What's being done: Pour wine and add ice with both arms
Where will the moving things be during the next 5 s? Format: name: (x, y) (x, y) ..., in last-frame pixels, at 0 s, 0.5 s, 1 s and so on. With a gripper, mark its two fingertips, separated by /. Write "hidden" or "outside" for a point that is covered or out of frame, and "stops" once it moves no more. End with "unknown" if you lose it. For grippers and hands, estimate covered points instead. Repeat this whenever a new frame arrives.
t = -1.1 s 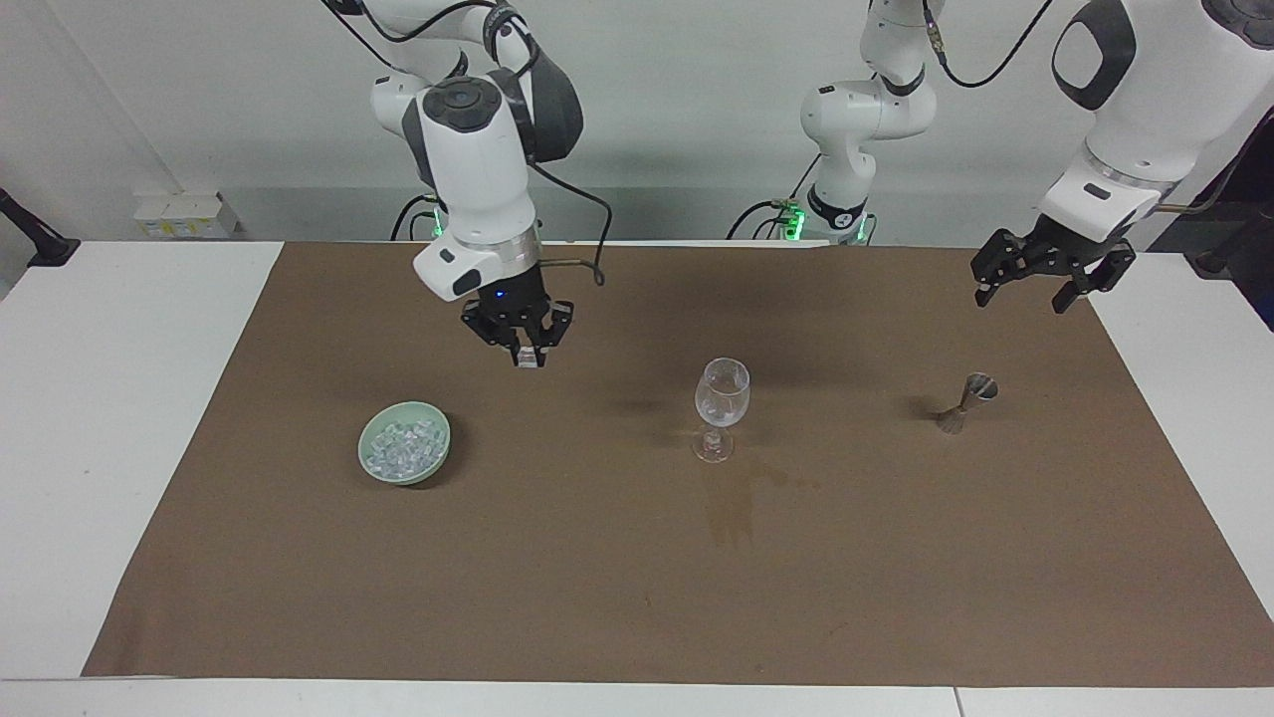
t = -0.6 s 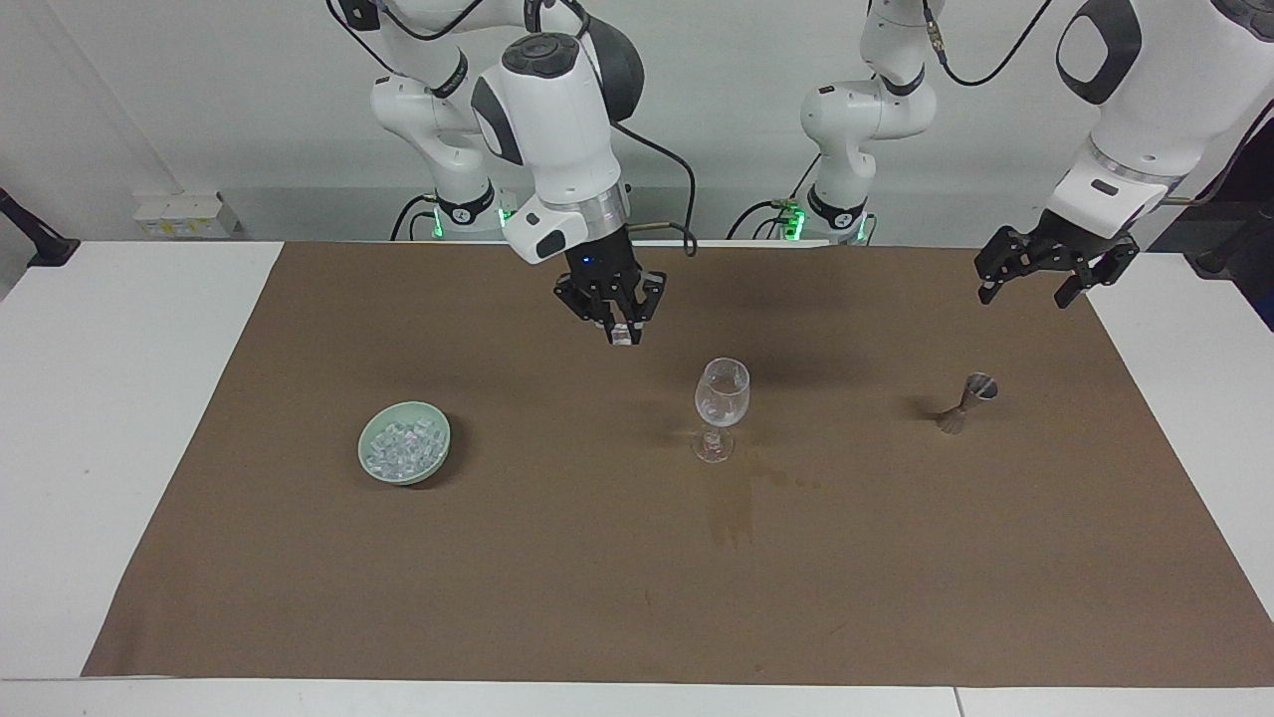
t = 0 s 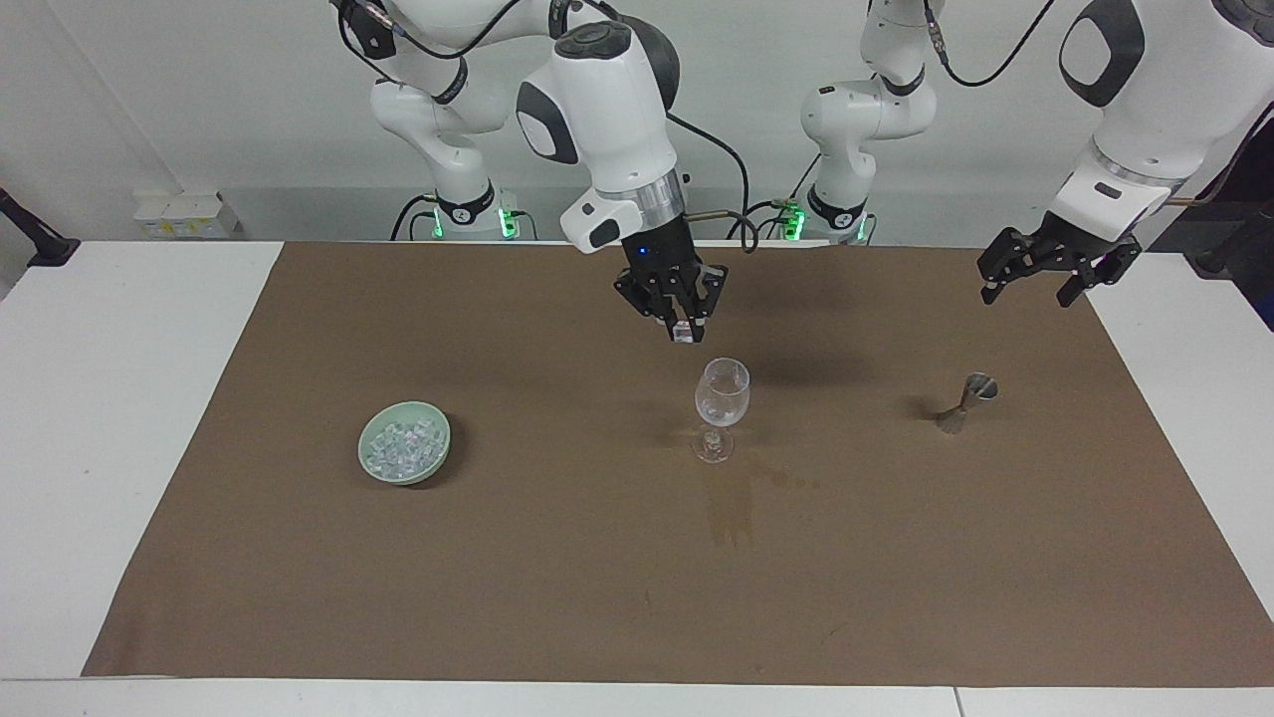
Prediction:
clear ice cube: (683, 333) (719, 345) (725, 357) (725, 368) (726, 373) (723, 404) stops
robot's right gripper: (676, 336)/(695, 337) (712, 349)/(730, 349) (721, 369)/(739, 369) (718, 374)/(736, 374) (718, 373)/(740, 373) (716, 373)/(747, 373) (716, 373)/(748, 373) (696, 357)/(763, 354) (558, 365)/(630, 375) (406, 332)/(481, 347) (312, 276)/(389, 293)

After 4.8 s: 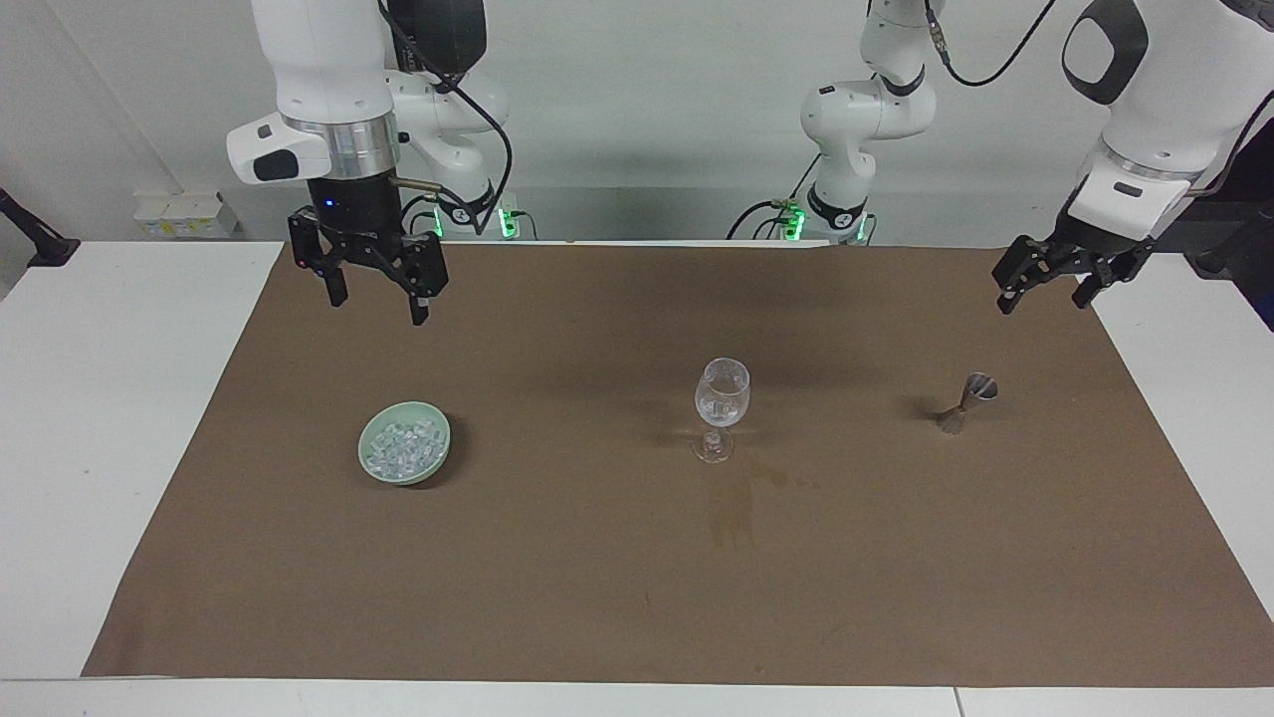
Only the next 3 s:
robot's right gripper: (339, 298)/(415, 316) (270, 248)/(347, 260) (248, 230)/(320, 240) (250, 232)/(324, 239) (265, 228)/(338, 234) stops

